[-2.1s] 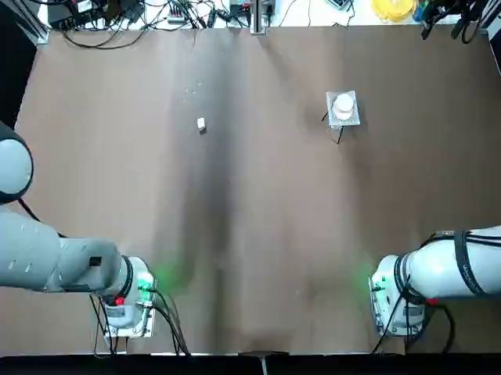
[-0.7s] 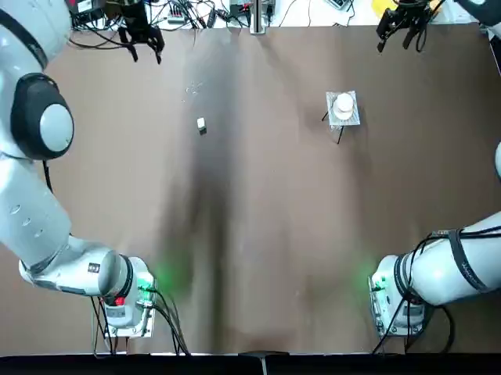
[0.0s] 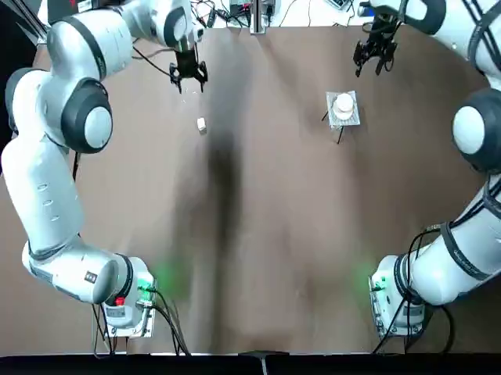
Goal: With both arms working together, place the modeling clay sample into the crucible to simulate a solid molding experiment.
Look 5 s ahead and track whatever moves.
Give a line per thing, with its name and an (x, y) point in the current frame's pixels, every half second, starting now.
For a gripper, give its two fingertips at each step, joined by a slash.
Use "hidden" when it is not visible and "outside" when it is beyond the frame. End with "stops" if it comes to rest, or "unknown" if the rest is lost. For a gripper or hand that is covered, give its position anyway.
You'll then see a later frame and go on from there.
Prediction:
small white clay block: (201, 124) (201, 124) (201, 124) (201, 124) (201, 124) (201, 123) (200, 120) (201, 111) (203, 99) (207, 89) (212, 77)
white ceramic crucible: (344, 102) (344, 102) (344, 102) (344, 102) (344, 102) (344, 102) (344, 102) (345, 103) (343, 101) (324, 95) (291, 97)
left gripper: (181, 93)/(203, 92) (188, 117)/(208, 112) (193, 127)/(211, 120) (194, 130)/(209, 126) (196, 131)/(207, 127) (196, 129)/(207, 126) (196, 126)/(206, 123) (197, 117)/(207, 114) (200, 104)/(210, 101) (203, 95)/(213, 91) (208, 84)/(218, 81)
right gripper: (358, 77)/(377, 75) (353, 89)/(365, 89) (351, 97)/(359, 98) (351, 101)/(358, 103) (350, 103)/(356, 105) (351, 103)/(355, 105) (351, 103)/(354, 105) (351, 103)/(354, 105) (349, 101)/(352, 103) (330, 96)/(333, 98) (297, 99)/(300, 101)

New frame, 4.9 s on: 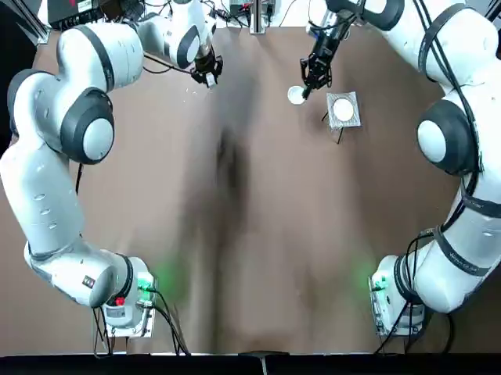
small white clay block: (211, 80) (215, 72) (230, 80) (234, 80) (237, 80) (242, 83) (245, 86) (246, 87) (244, 89) (248, 85) (267, 77)
white ceramic crucible: (297, 95) (276, 101) (264, 99) (254, 103) (248, 102) (243, 96) (242, 95) (243, 92) (244, 91) (249, 85) (268, 78)
left gripper: (207, 86)/(217, 83) (212, 79)/(222, 76) (227, 87)/(237, 83) (231, 87)/(239, 80) (234, 88)/(241, 79) (238, 88)/(245, 80) (241, 91)/(249, 82) (242, 92)/(251, 84) (239, 92)/(253, 81) (230, 78)/(244, 54) (196, 59)/(216, 40)
right gripper: (303, 97)/(306, 99) (282, 104)/(285, 106) (269, 103)/(271, 106) (259, 106)/(261, 109) (253, 106)/(255, 109) (248, 100)/(250, 103) (247, 99)/(249, 102) (247, 96)/(250, 99) (249, 95)/(251, 98) (254, 90)/(256, 93) (272, 81)/(275, 84)

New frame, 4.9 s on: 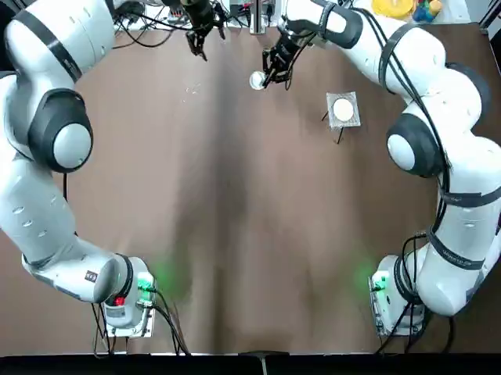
small white clay block: (258, 80) (293, 71) (324, 74) (339, 81) (344, 91) (345, 97) (344, 100) stops
white ceramic crucible: (258, 80) (293, 71) (324, 74) (339, 82) (344, 91) (346, 97) (345, 100) stops
left gripper: (206, 61)/(224, 39) (171, 55)/(194, 44) (143, 41)/(167, 36) (129, 32)/(153, 30) (124, 28)/(148, 25) (120, 25)/(144, 22) stops
right gripper: (263, 84)/(265, 87) (298, 73)/(301, 76) (330, 75)/(333, 78) (345, 82)/(348, 85) (350, 92)/(353, 94) (351, 97)/(355, 100) (350, 100)/(354, 103) (350, 102)/(354, 104) (349, 102)/(356, 104) (350, 102)/(357, 104) (357, 90)/(364, 92)

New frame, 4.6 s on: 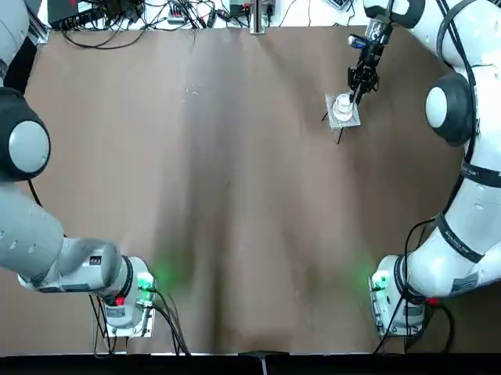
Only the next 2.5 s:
right gripper: (351, 102)/(358, 104) (358, 87)/(366, 89) (365, 72)/(374, 74) (375, 59)/(386, 61) (389, 51)/(406, 50) (402, 43)/(426, 39)

